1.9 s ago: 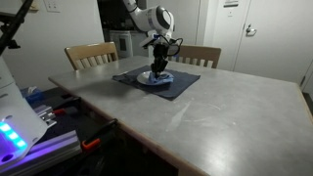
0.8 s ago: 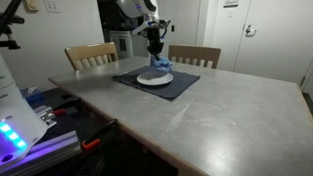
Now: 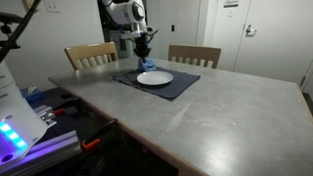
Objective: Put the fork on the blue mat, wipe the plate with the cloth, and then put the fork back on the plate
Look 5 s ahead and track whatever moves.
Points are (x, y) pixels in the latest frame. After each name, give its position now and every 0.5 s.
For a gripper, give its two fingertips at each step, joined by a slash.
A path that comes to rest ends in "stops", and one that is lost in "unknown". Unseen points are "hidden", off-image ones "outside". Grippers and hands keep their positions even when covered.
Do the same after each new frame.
gripper: (144, 63)/(143, 63) (141, 65)/(140, 65) (143, 66)/(137, 65) (147, 60)/(135, 59) (145, 59)/(132, 58) (143, 61)/(129, 60) (143, 61)/(129, 60) (142, 62)/(128, 61) (142, 63)/(128, 63) (142, 66)/(128, 67) (144, 68)/(131, 71)

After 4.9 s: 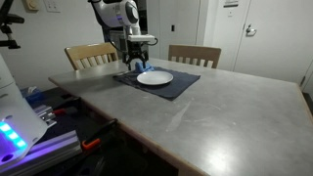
gripper: (143, 68)/(131, 70) (144, 69)/(131, 71) (138, 72)/(124, 73) (133, 75)/(119, 77) (130, 79)/(120, 80) (127, 80)/(123, 80) (126, 80)/(124, 80) (126, 78)/(124, 78) (126, 74)/(125, 74) (124, 75)/(123, 75) (124, 79)/(118, 80)

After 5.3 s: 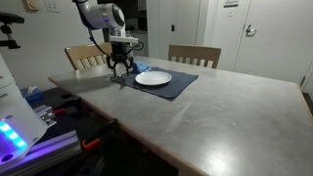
gripper: (127, 76)/(116, 76) (126, 75)/(114, 75) (125, 81)/(119, 81) (132, 81)/(120, 81) (133, 81)/(119, 81) (130, 79)/(118, 80) (130, 77)/(114, 78) (130, 78)/(115, 80) (129, 78)/(117, 80) (131, 77)/(116, 79) (130, 79)/(120, 80)

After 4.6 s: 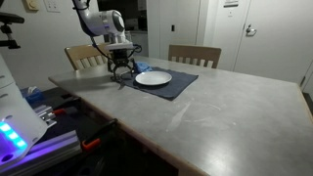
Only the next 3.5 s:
metal fork: (120, 77) (122, 78) (123, 78) (127, 78) (132, 76) (140, 75) (146, 77) (147, 79)
gripper: (131, 77)/(116, 79) (130, 79)/(121, 80) (126, 79)/(125, 79) (126, 79)/(125, 79) (130, 75)/(128, 75) (140, 71)/(139, 72) (147, 74)/(145, 74) (147, 76)/(145, 77)

